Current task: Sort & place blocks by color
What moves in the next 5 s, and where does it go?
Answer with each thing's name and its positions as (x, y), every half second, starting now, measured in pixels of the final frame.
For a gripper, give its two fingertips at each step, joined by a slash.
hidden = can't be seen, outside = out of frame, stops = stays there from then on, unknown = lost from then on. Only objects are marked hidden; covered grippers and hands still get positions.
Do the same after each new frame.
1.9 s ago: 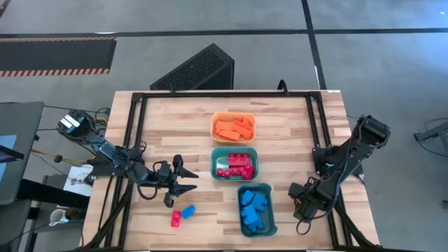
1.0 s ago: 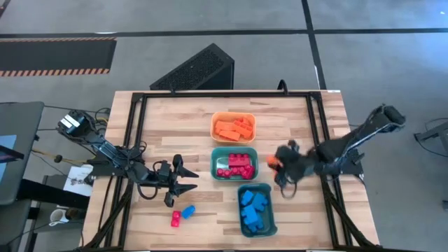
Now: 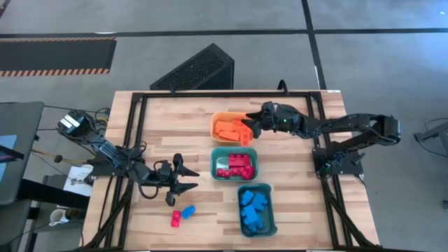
blue block: (188, 211) (188, 211) (188, 211) (188, 211) (188, 211) (189, 211) (199, 206) (232, 210) (249, 213) (248, 210) (247, 207)
robot's left gripper: (199, 175)/(198, 184) (201, 179)/(201, 187) (194, 193)/(194, 201) (191, 202)/(193, 208) (188, 204)/(191, 215) (184, 202)/(191, 217) (190, 204)/(191, 208) (237, 213)/(236, 219) (255, 212)/(254, 217) (255, 202)/(254, 219) (229, 195)/(229, 213)
robot's right gripper: (241, 120)/(246, 115) (242, 142)/(243, 134) (248, 169)/(247, 157) (251, 176)/(250, 164) (252, 178)/(251, 165) (250, 180)/(249, 167) (250, 180)/(249, 167) (257, 185)/(253, 171) stops

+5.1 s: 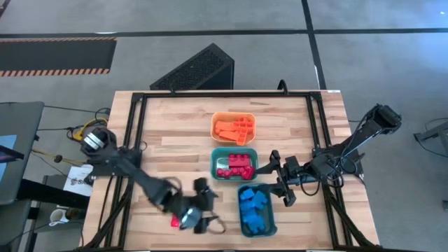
red block: (176, 218) (176, 218) (176, 219) (176, 217) (184, 205) (202, 193) (216, 182) (219, 171) (222, 160) stops
robot's left gripper: (220, 197)/(220, 215) (182, 211)/(190, 225) (168, 214)/(178, 225) (170, 212)/(179, 223) (177, 207)/(179, 211) (198, 194)/(200, 199) (220, 173)/(221, 178) (220, 162)/(222, 168) (217, 155)/(220, 168) (196, 150)/(196, 157) (180, 148)/(180, 148)
robot's right gripper: (258, 187)/(254, 172) (258, 185)/(254, 170) (257, 185)/(254, 171) (257, 185)/(254, 171) (257, 185)/(253, 171) (257, 185)/(254, 170) (256, 184)/(253, 169) (255, 183)/(252, 169) (256, 178)/(254, 164) (269, 152)/(271, 143) (285, 137)/(285, 137)

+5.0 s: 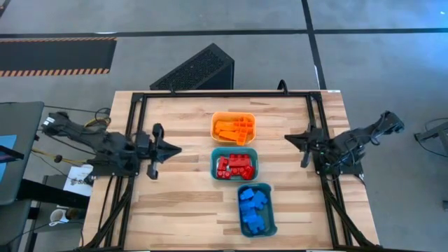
robot's left gripper: (180, 148)/(180, 148) (177, 142)/(177, 142) (158, 133)/(158, 133) (172, 141)/(172, 141) (172, 142)/(172, 142) (173, 148)/(173, 148) (173, 148)/(173, 148) (171, 148)/(171, 148) (172, 156)/(172, 156) stops

